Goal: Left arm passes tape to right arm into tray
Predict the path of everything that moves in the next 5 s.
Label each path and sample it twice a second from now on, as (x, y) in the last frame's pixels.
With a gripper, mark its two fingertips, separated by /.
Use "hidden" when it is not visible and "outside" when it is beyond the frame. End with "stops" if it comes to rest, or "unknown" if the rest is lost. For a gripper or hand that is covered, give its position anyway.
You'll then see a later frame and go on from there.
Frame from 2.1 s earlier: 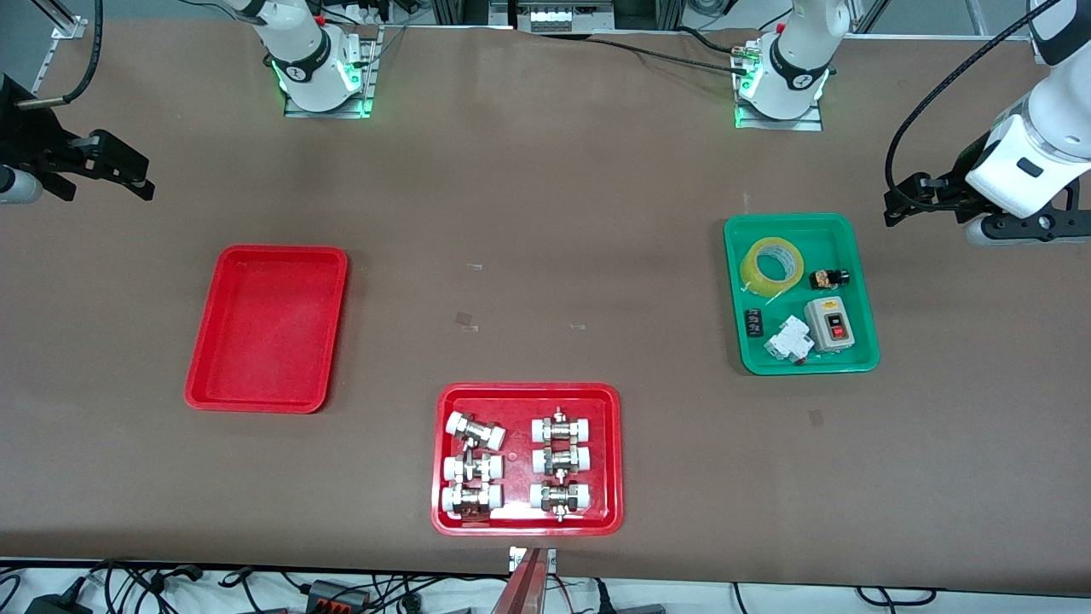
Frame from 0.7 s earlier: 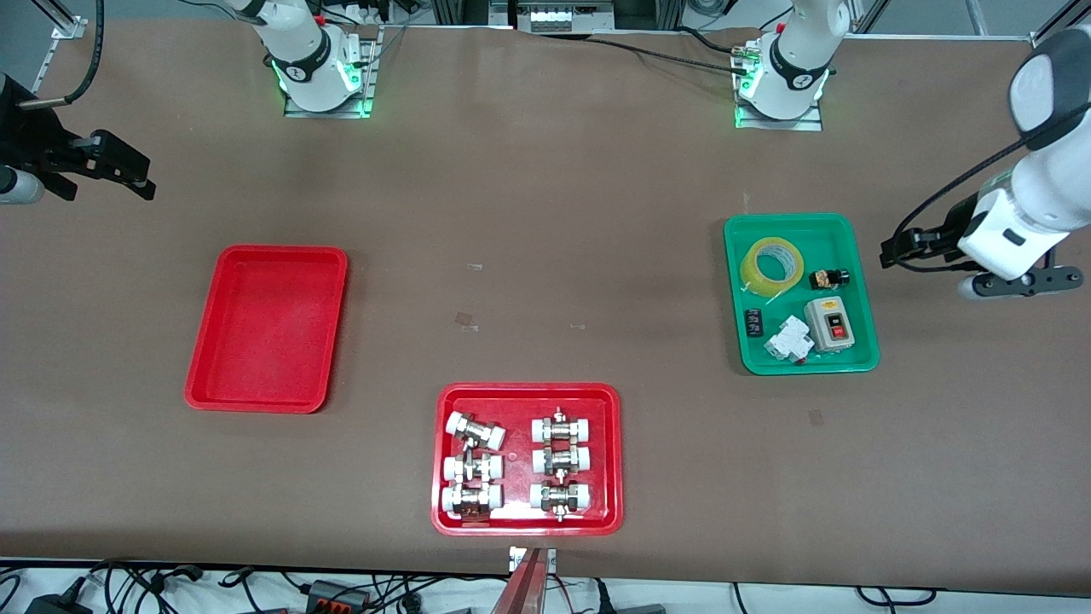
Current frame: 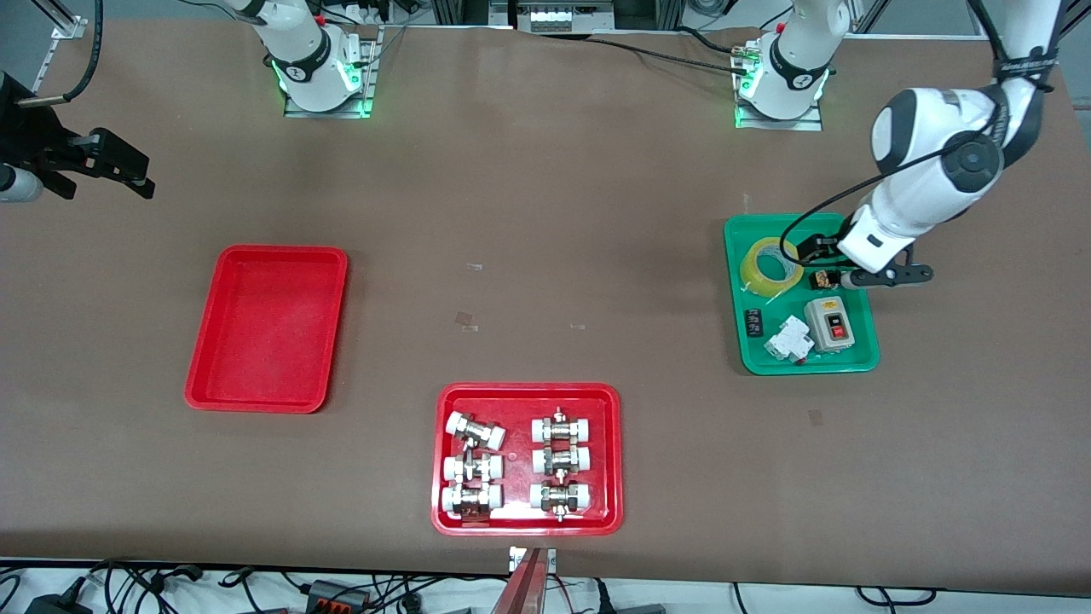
yellow tape roll: (772, 266) (772, 266) (772, 266) (772, 266) (773, 265) (787, 265) (814, 256) (844, 234) (733, 248) (606, 266) (518, 296)
robot's left gripper: (804, 263)/(851, 259) (783, 261)/(827, 253) (776, 262)/(818, 255) (771, 264)/(812, 257) (781, 262)/(797, 257) (795, 261)/(804, 258) (864, 253)/(876, 249) (878, 227)/(890, 225) (756, 244)/(768, 243) (626, 261)/(637, 257) (525, 278)/(532, 269)
robot's right gripper: (76, 192)/(148, 192) (76, 191)/(148, 191) (76, 191)/(148, 191) (76, 191)/(149, 191) (77, 191)/(149, 191) (77, 191)/(149, 191) (77, 191)/(149, 191) (76, 193)/(148, 193) (149, 188)/(206, 183) (246, 202)/(283, 188) (325, 244)/(355, 227)

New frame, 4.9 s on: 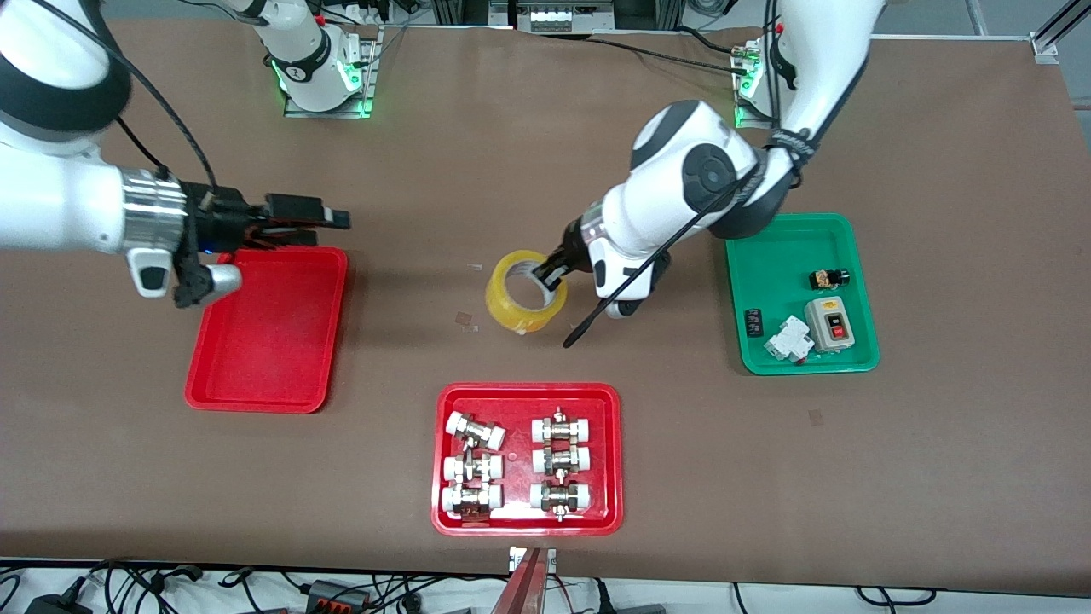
yellow tape roll: (525, 292) (495, 312) (485, 323) (480, 328) (479, 328) (477, 329) (432, 325) (384, 319) (335, 314) (317, 311) (304, 309)
robot's left gripper: (535, 275)/(542, 266) (495, 288)/(497, 276) (479, 297)/(479, 285) (472, 306)/(472, 293) (472, 306)/(472, 293) (472, 307)/(472, 295) (500, 341)/(501, 308) (617, 332)/(650, 293) (733, 303)/(788, 291) (834, 264)/(904, 262) (840, 243)/(909, 239)
robot's right gripper: (316, 239)/(347, 222) (360, 277)/(385, 257) (387, 306)/(406, 290) (431, 319)/(453, 304) (438, 323)/(457, 310) (441, 325)/(455, 315) (442, 327)/(455, 317) (418, 336)/(431, 328) (307, 313)/(317, 304) (266, 302)/(272, 291) (263, 300)/(270, 287)

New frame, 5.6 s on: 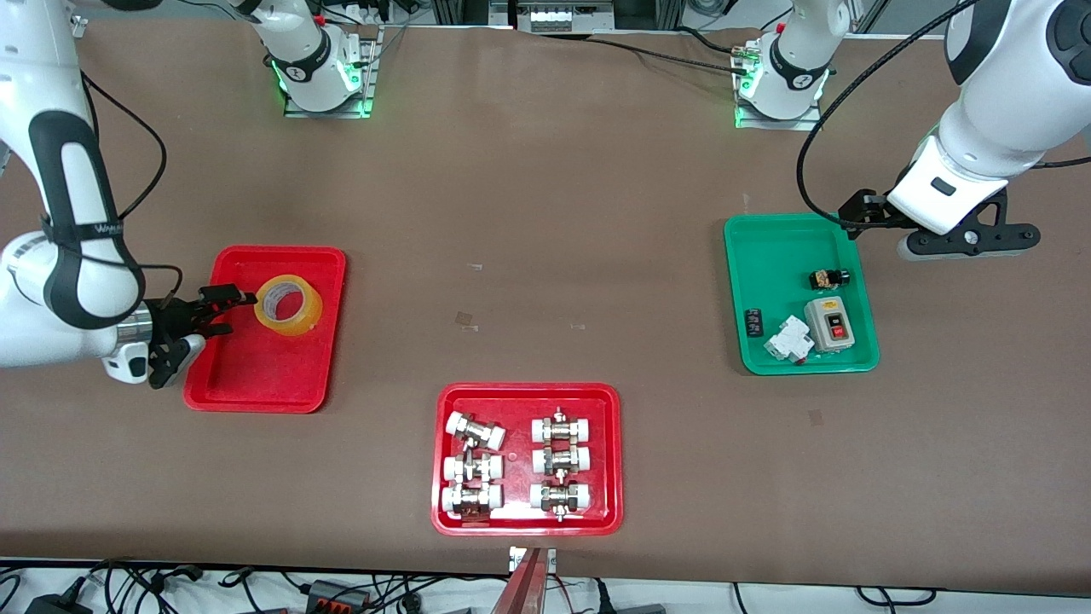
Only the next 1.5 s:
robot's left gripper: (850, 234)/(918, 229) (835, 242)/(901, 240) (837, 242)/(902, 239) (830, 236)/(895, 233)
robot's right gripper: (229, 326)/(252, 298) (157, 296)/(208, 275) (117, 213)/(182, 207) (98, 172)/(167, 170)

